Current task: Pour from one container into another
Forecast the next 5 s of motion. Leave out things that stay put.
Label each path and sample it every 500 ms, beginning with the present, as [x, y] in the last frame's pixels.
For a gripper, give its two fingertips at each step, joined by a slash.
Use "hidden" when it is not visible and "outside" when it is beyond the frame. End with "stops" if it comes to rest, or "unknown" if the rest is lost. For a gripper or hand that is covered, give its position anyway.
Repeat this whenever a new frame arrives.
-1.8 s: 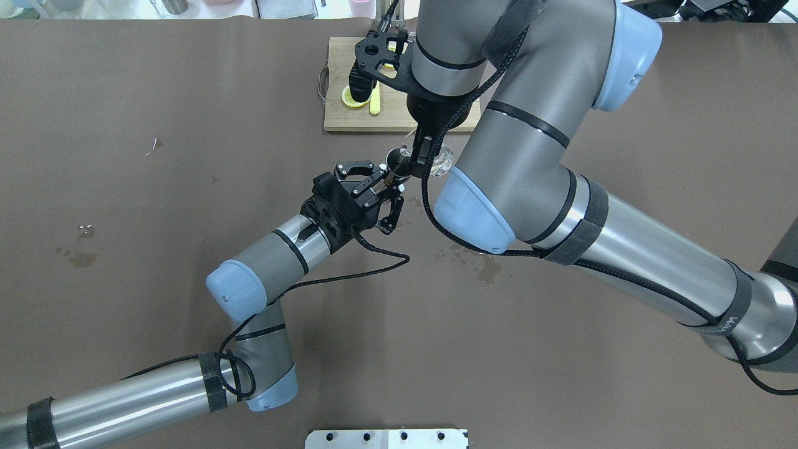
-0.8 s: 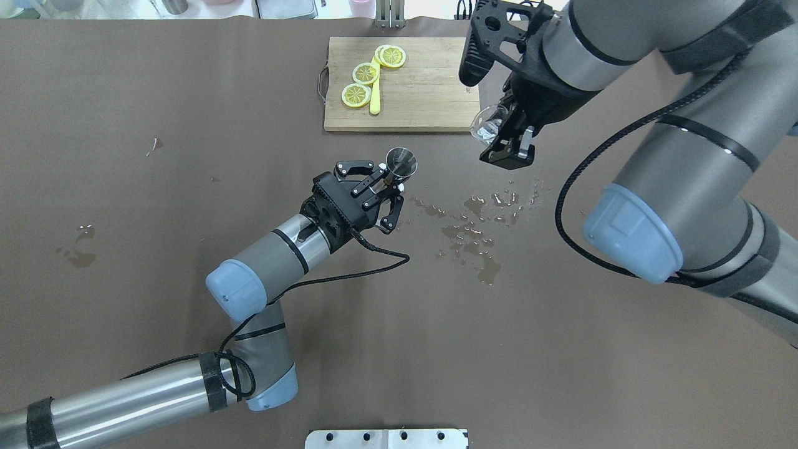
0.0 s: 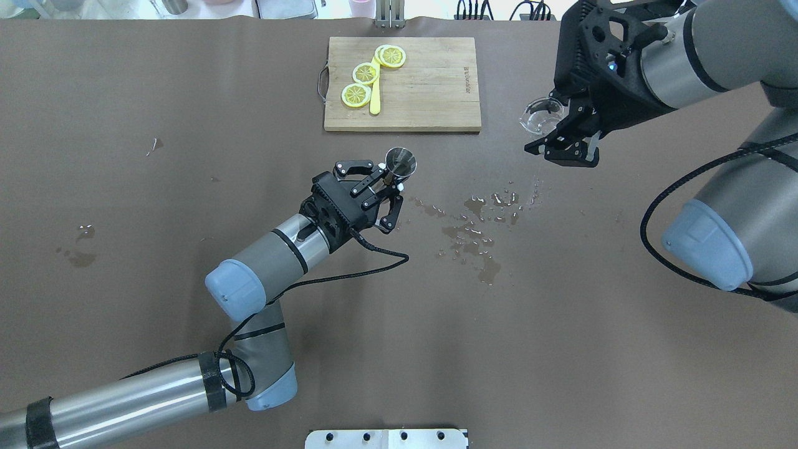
steel jigger: [399, 170] [399, 170] [394, 169] [379, 152] [344, 136] [282, 130] [221, 124] [193, 111] [162, 107] [126, 108] [124, 143]
small clear glass cup: [542, 117] [557, 128] [570, 141] [589, 154] [608, 168] [622, 184] [637, 200] [638, 203] [632, 199] [629, 197] [623, 195]
robot's left gripper: [403, 164]/[411, 173] [403, 164]/[410, 173] [395, 161]/[403, 170] [378, 143]/[386, 152] [355, 126]/[363, 135] [291, 117]/[300, 126] [231, 118]/[241, 126] [205, 107]/[215, 114] [159, 103]/[170, 106] [134, 112]/[144, 111] [123, 132]/[134, 130]
robot's right gripper: [528, 150]/[532, 118] [541, 160]/[546, 129] [552, 169]/[558, 140] [569, 176]/[574, 150] [597, 193]/[601, 169] [616, 208]/[618, 185] [621, 214]/[623, 192] [622, 215]/[624, 193] [615, 210]/[617, 188] [613, 209]/[616, 187] [611, 209]/[614, 181]

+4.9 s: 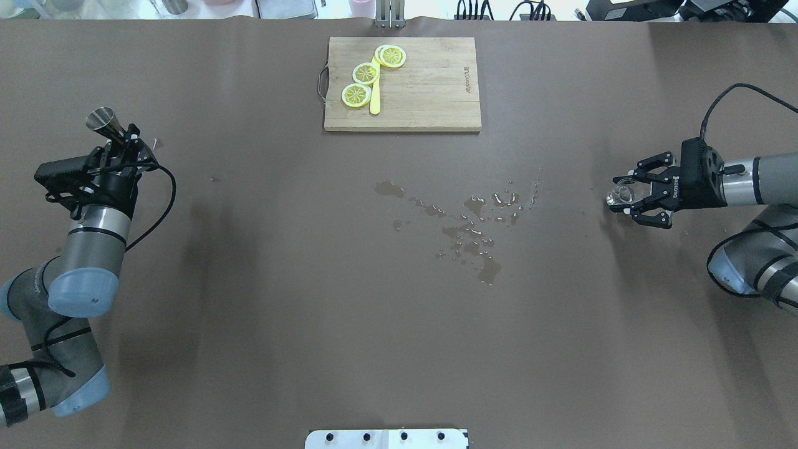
steel jigger: [121, 137] [132, 157] [143, 174] [151, 187] [154, 197] [157, 201] stops
robot's left gripper: [126, 129]/[136, 127] [124, 141]/[135, 139] [152, 168]/[163, 167] [157, 179]/[168, 178] [156, 185]/[167, 183] [158, 189]/[169, 187] [159, 189]/[170, 187] [152, 191]/[175, 187] [140, 196]/[182, 189] [131, 214]/[180, 209] [107, 214]/[161, 210]
robot's right gripper: [611, 207]/[613, 184] [614, 214]/[618, 174] [614, 214]/[619, 173] [616, 208]/[620, 167] [619, 197]/[624, 156] [617, 184]/[624, 143] [612, 154]/[622, 115] [605, 135]/[620, 100] [605, 133]/[626, 104] [628, 126]/[656, 101] [669, 112]/[706, 89]

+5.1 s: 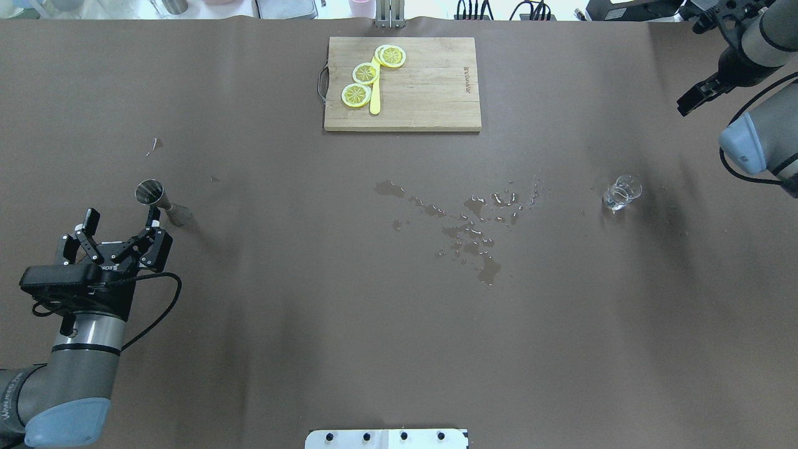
robot's left gripper: [98, 209]/[155, 207] [110, 188]/[173, 195] [133, 108]/[196, 130] [111, 68]/[171, 90] [51, 68]/[108, 79] outside/[36, 109] outside outside outside outside outside
robot's right gripper: [684, 112]/[723, 91] [739, 113]/[788, 97] [796, 122]/outside outside outside outside stops

